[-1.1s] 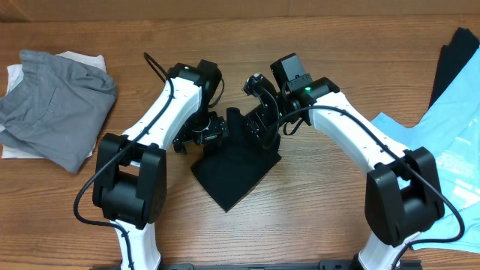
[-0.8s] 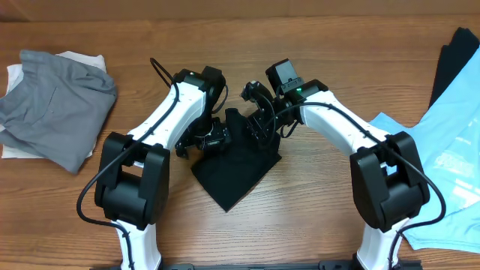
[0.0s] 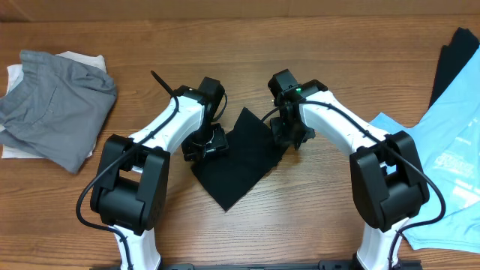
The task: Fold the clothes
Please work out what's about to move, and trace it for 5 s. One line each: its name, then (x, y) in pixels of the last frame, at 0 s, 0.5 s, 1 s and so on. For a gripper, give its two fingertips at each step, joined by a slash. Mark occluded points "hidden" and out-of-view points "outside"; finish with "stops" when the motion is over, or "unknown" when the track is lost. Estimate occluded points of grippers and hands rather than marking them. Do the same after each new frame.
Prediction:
folded black garment: (239, 159) (239, 159) (239, 159) (234, 153) (197, 129) (113, 101) (77, 96) (59, 100) (43, 103) stops
robot's left gripper: (196, 159)/(219, 153) (208, 113)/(240, 115) (231, 133)/(254, 136) (243, 143)/(244, 143) (202, 108)/(204, 108) (106, 80)/(107, 79) (29, 82)/(32, 78) outside/(24, 73) (128, 81)/(164, 70) (148, 122)/(187, 116) (138, 147)/(180, 146)
robot's right gripper: (285, 142)/(292, 141) (302, 123)/(317, 124) (301, 125)/(317, 126) (301, 125)/(317, 126) (305, 126)/(321, 127) (310, 125)/(326, 126) (310, 125)/(326, 126) (309, 125)/(327, 127) (282, 100)/(316, 103) (307, 101)/(342, 109) (338, 127)/(378, 135)

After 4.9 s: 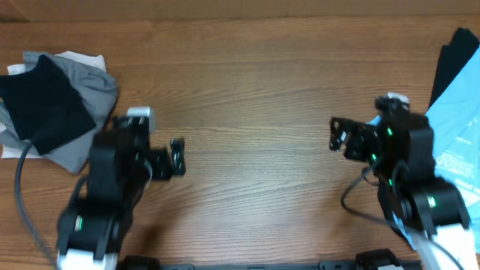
robot's left gripper: (140, 142)/(182, 141) (135, 153)/(178, 153) (135, 153)/(178, 153) (135, 153)/(178, 153) (135, 153)/(178, 153) (135, 153)/(178, 153) (134, 157)/(177, 157) (140, 160)/(180, 164) (134, 156)/(175, 160) stops
robot's right gripper: (333, 122)/(372, 130) (341, 134)/(381, 142) (336, 137)/(375, 145) (343, 149)/(383, 147) (341, 153)/(382, 151) stops

